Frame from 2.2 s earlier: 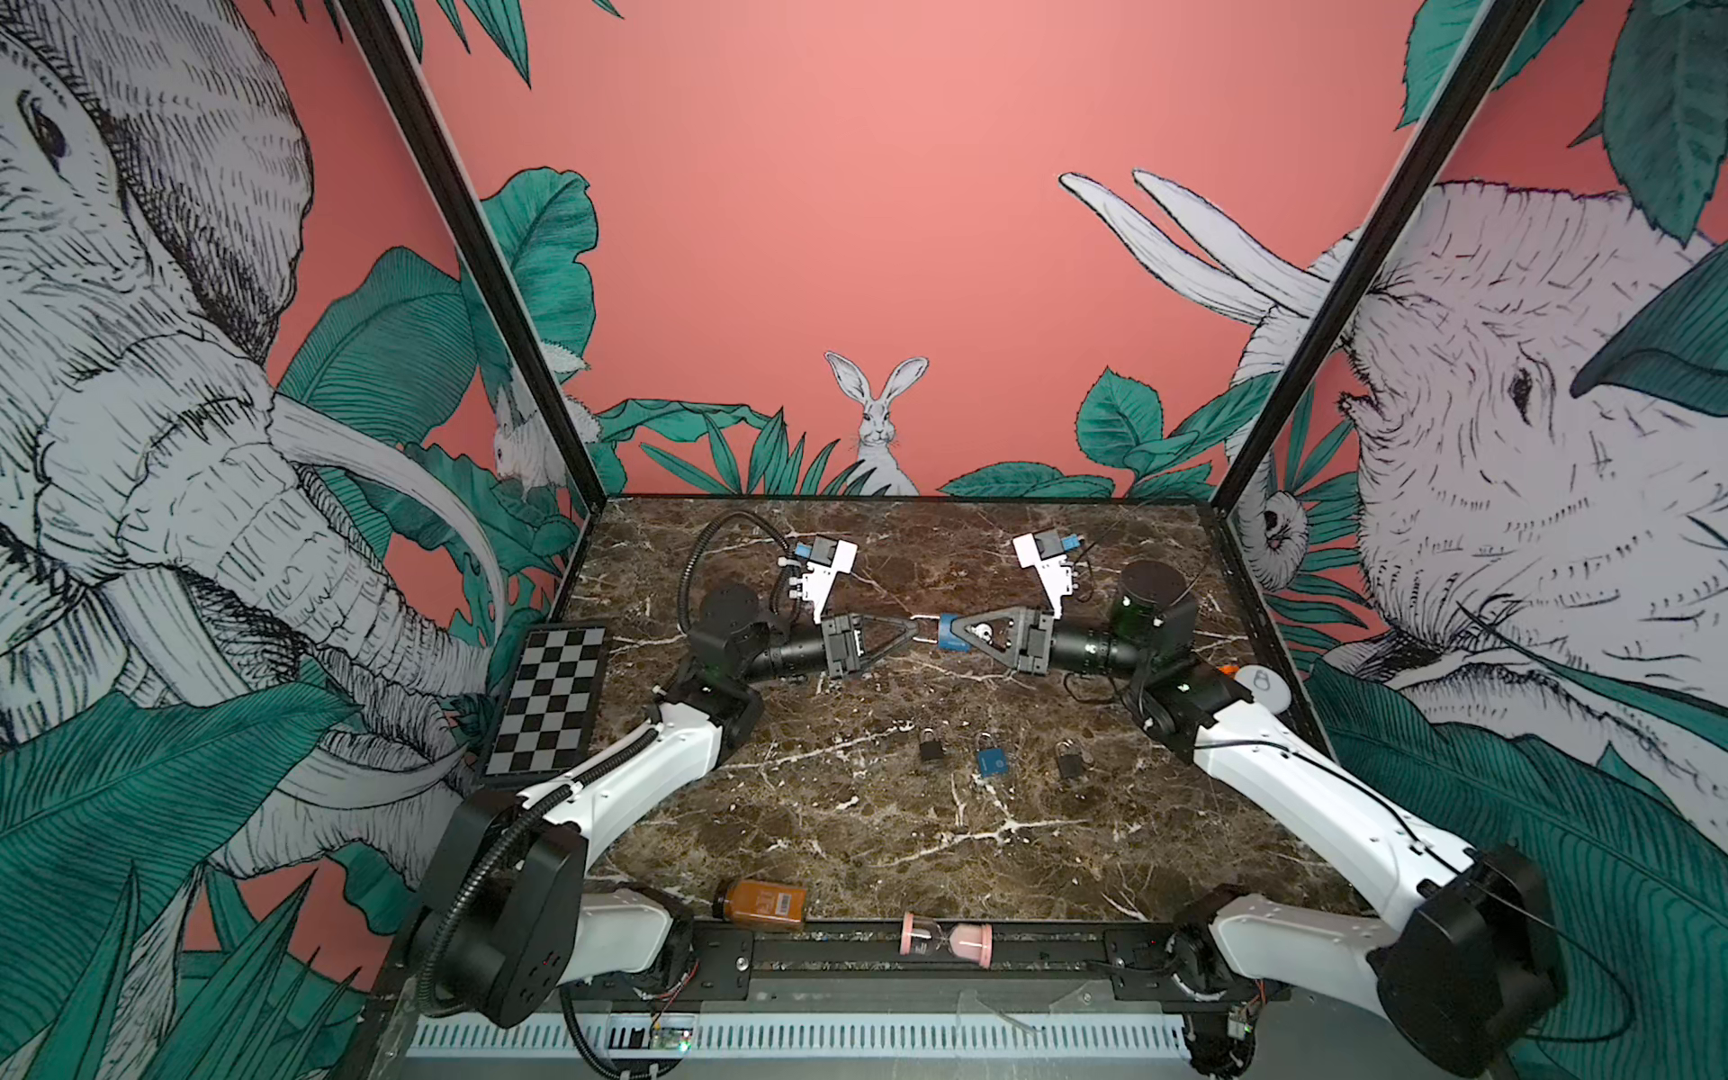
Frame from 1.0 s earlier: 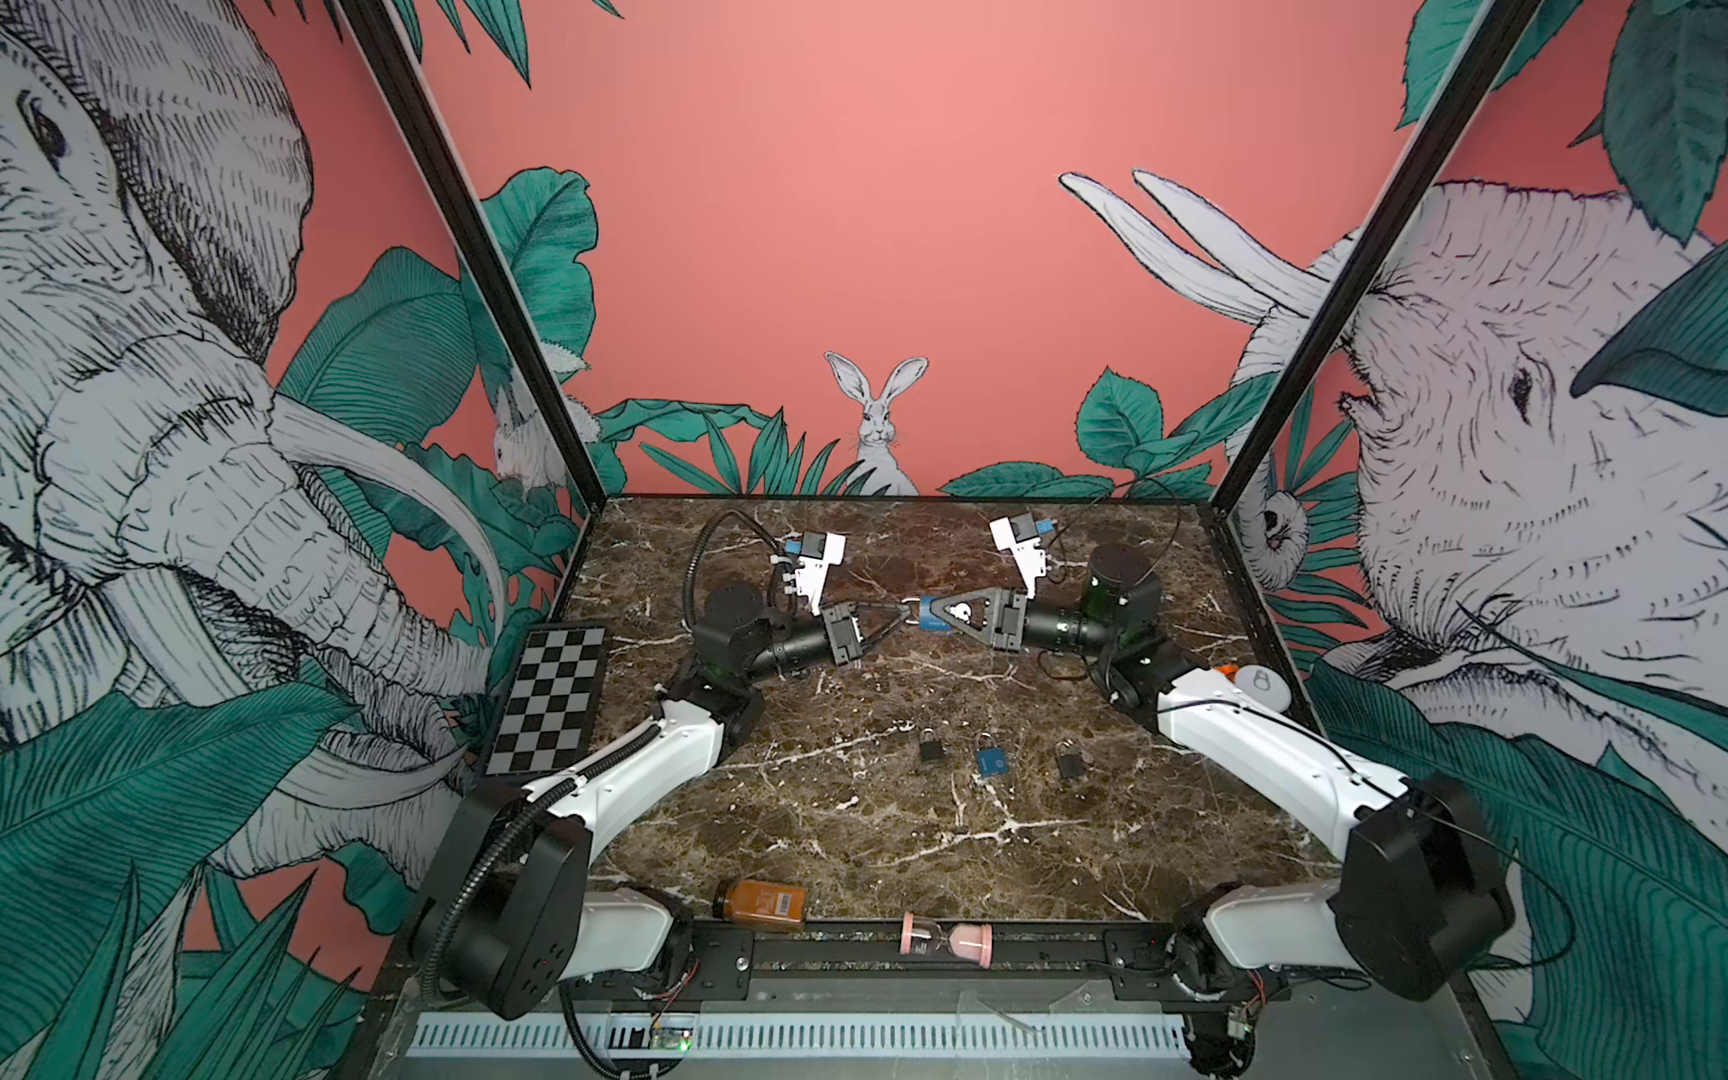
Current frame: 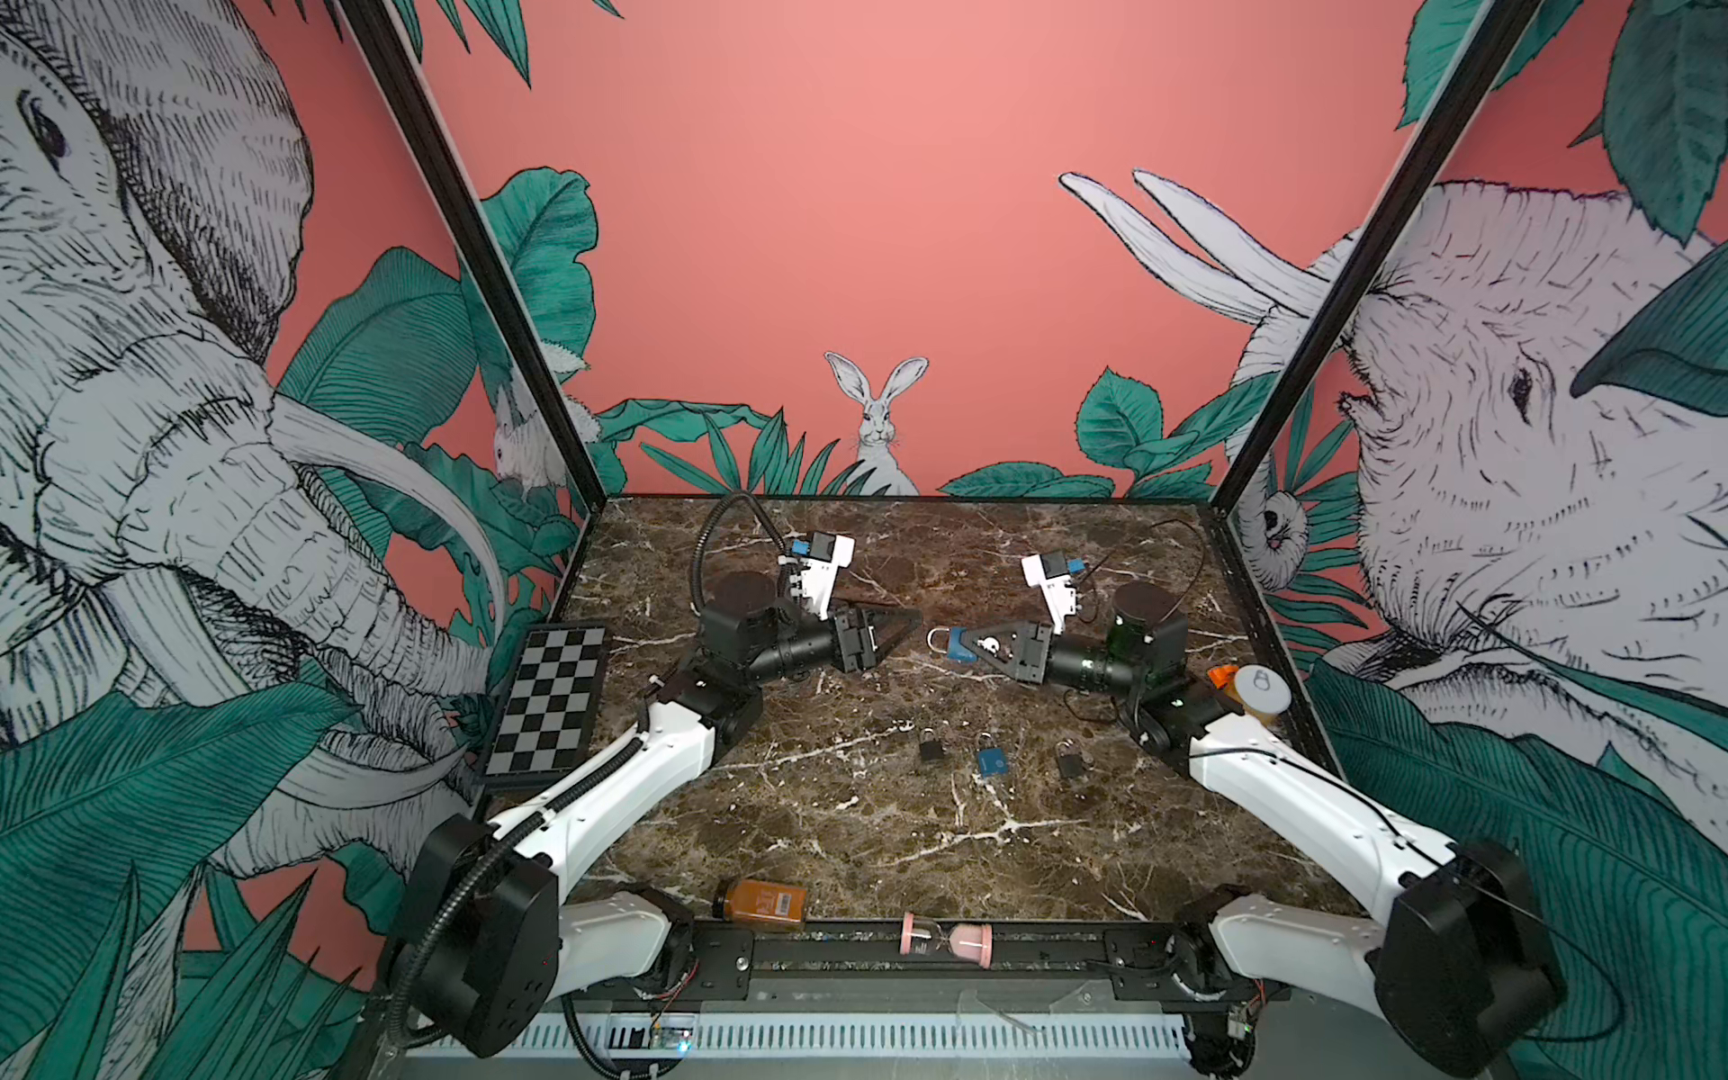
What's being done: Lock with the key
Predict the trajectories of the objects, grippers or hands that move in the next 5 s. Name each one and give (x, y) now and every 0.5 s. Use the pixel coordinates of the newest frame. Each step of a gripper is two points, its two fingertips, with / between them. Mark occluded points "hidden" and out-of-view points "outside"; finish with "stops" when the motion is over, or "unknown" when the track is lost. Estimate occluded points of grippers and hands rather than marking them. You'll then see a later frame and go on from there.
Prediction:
robot's left gripper: (897, 611)/(918, 617) (931, 621)/(936, 622) (944, 630)/(946, 632) stops
robot's right gripper: (961, 640)/(962, 641) (960, 633)/(961, 633) (959, 631)/(959, 631) (959, 631)/(959, 631) (958, 631)/(958, 630) (993, 623)/(996, 622) (986, 632)/(987, 632) (979, 632)/(979, 632) stops

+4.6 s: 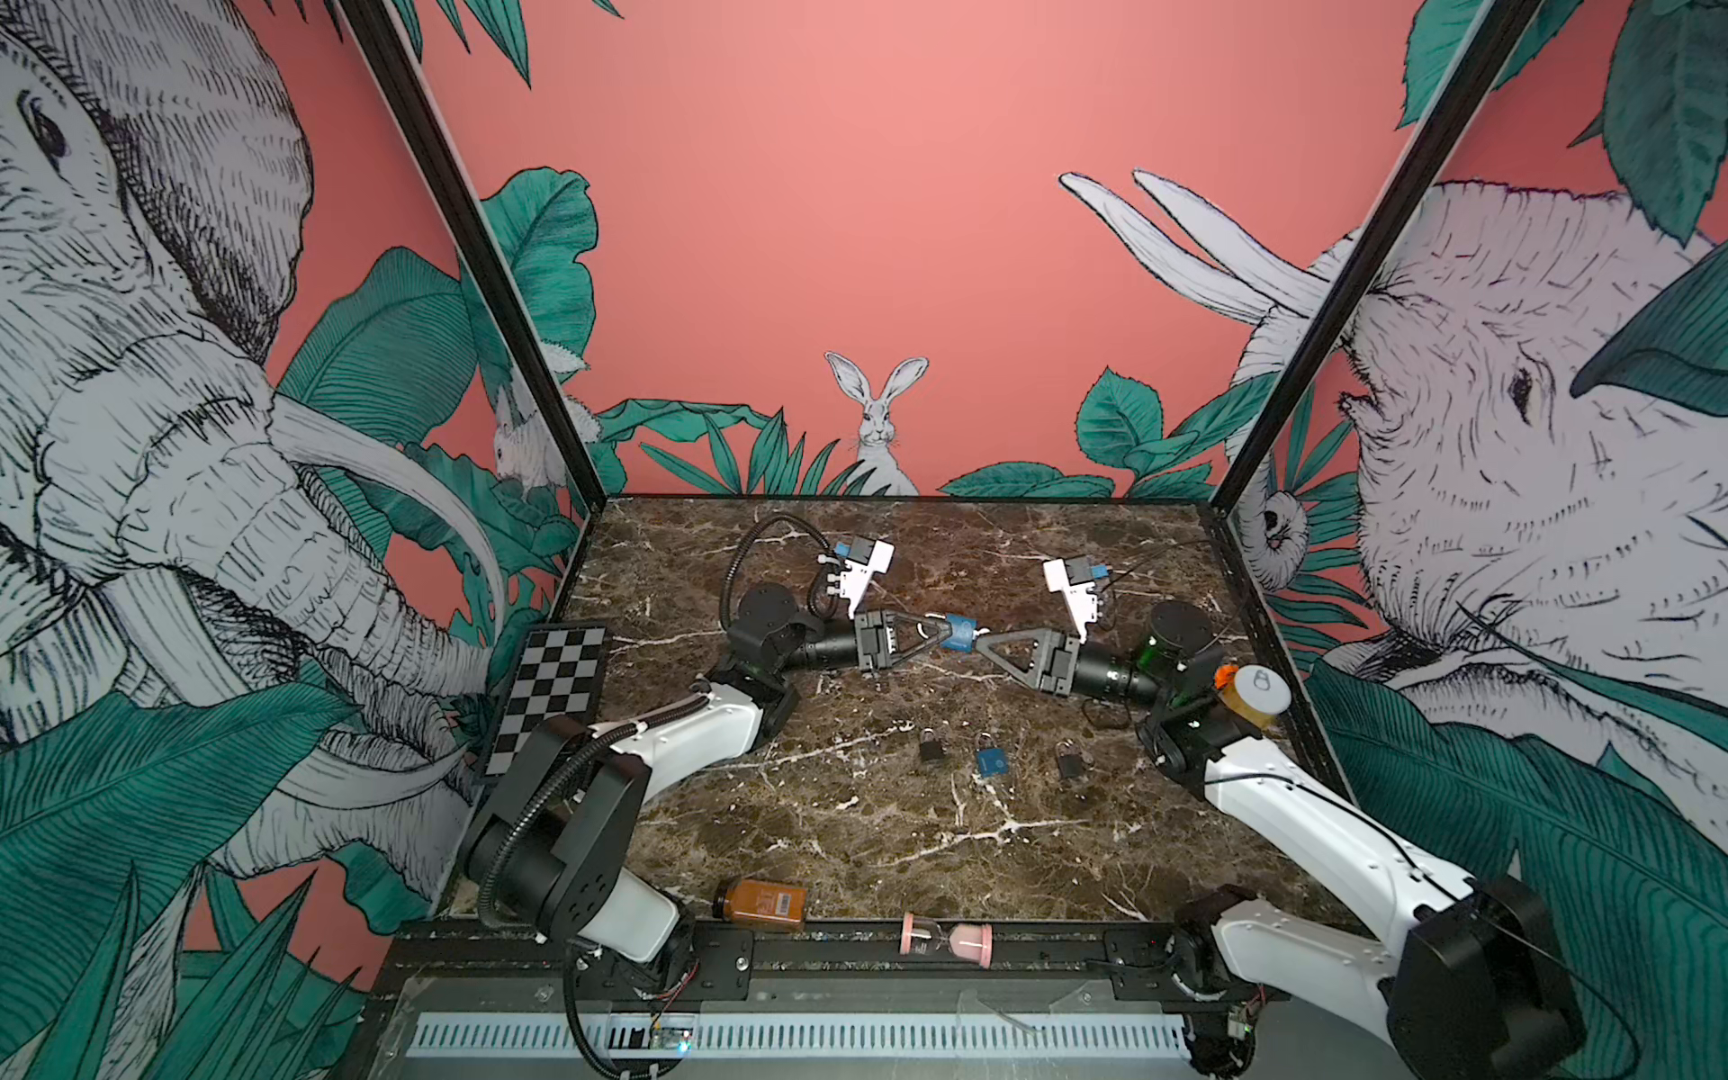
blue padlock: (953, 632) (953, 632) (953, 632) (949, 630) (925, 626) (886, 672) (877, 737) (868, 754) stops
small silver key: (980, 634) (980, 634) (980, 634) (978, 634) (976, 638) (959, 683) hidden hidden hidden hidden hidden
robot's left gripper: (948, 629)/(949, 629) (948, 629)/(949, 629) (948, 629)/(949, 629) (947, 627)/(947, 627) (925, 620)/(926, 620) (877, 682)/(882, 685) (874, 738)/(879, 740) (870, 751)/(876, 753) (860, 748)/(865, 751) (851, 738)/(867, 748) (842, 724)/(873, 744)
robot's right gripper: (977, 647)/(977, 647) (975, 643)/(975, 644) (975, 640)/(975, 640) (979, 637)/(979, 637) (991, 636)/(991, 636) (948, 697)/(949, 697) (921, 728)/(921, 728) (906, 746)/(906, 746) (893, 746)/(893, 746) stops

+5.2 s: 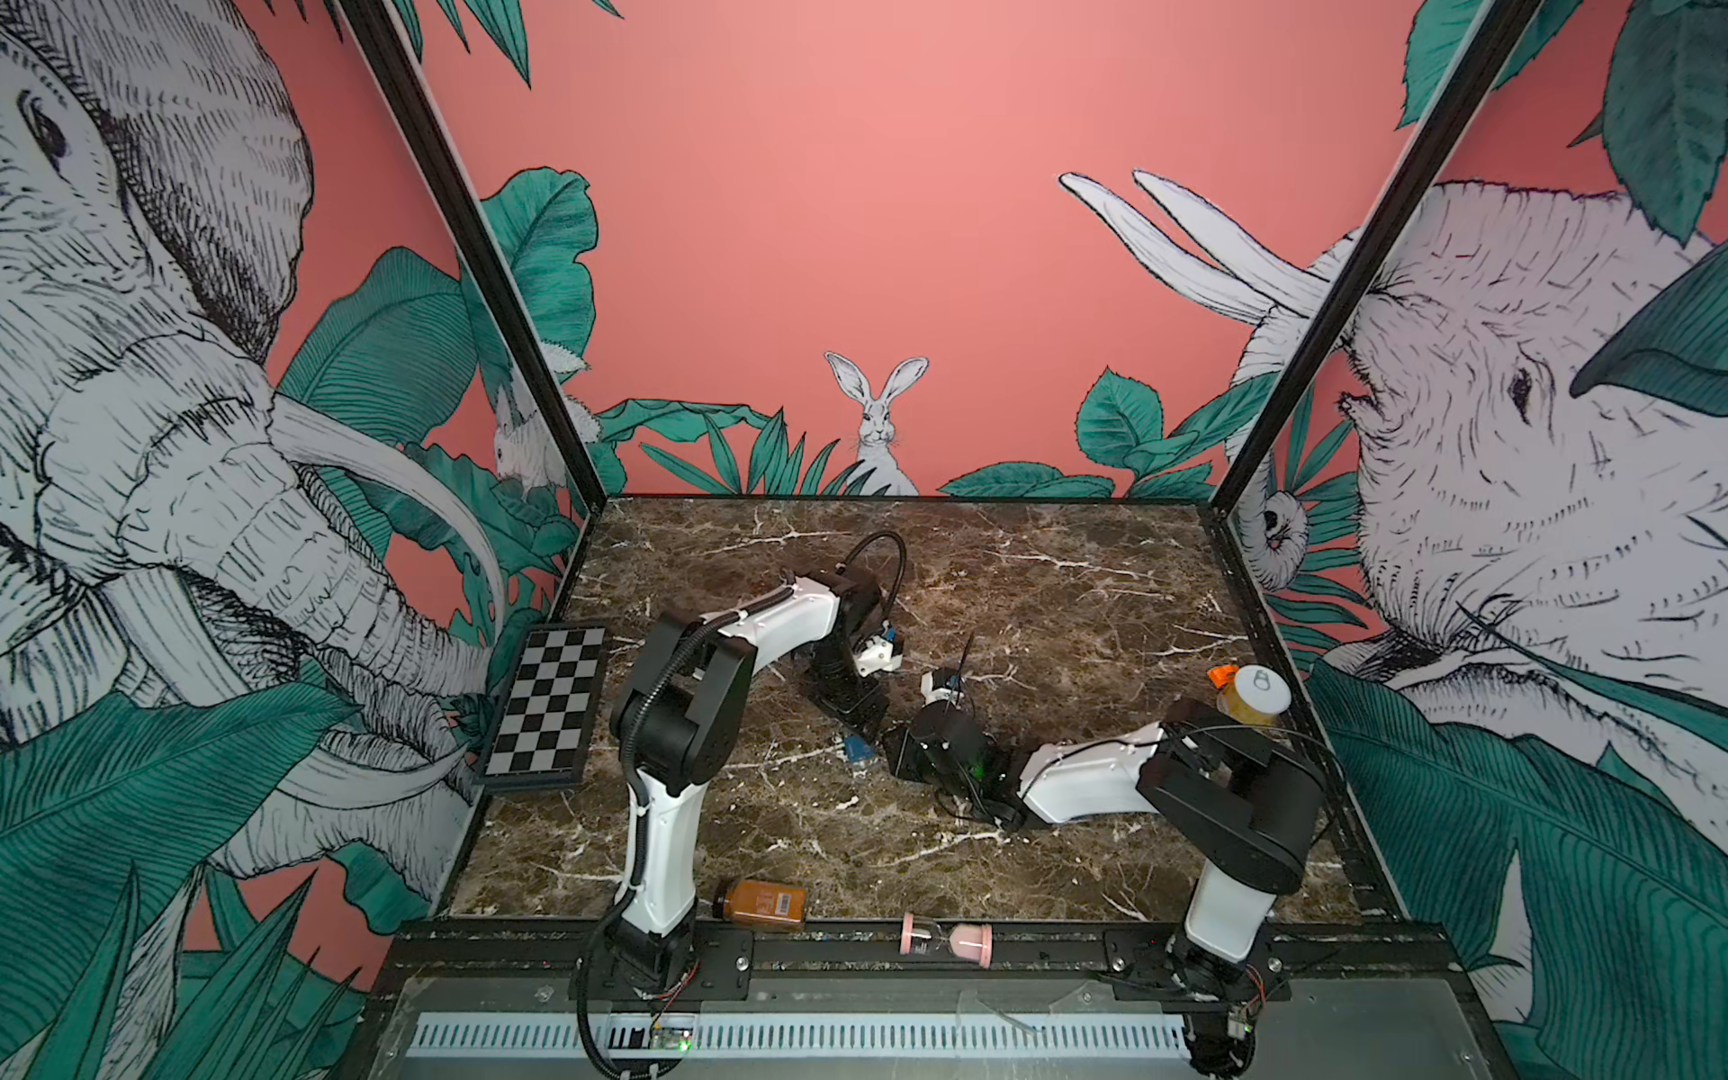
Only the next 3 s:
robot's left gripper: (837, 717)/(872, 741) (819, 642)/(867, 678) (745, 594)/(811, 616) (656, 654)/(720, 659) (668, 640)/(731, 644) (656, 647)/(719, 647) (678, 635)/(738, 642)
robot's right gripper: (883, 738)/(899, 742) (901, 702)/(921, 704) (956, 676)/(1023, 662) (1010, 682)/(1081, 665) (1100, 662)/(1177, 663) (1136, 680)/(1203, 689) (1111, 639)/(1173, 642)

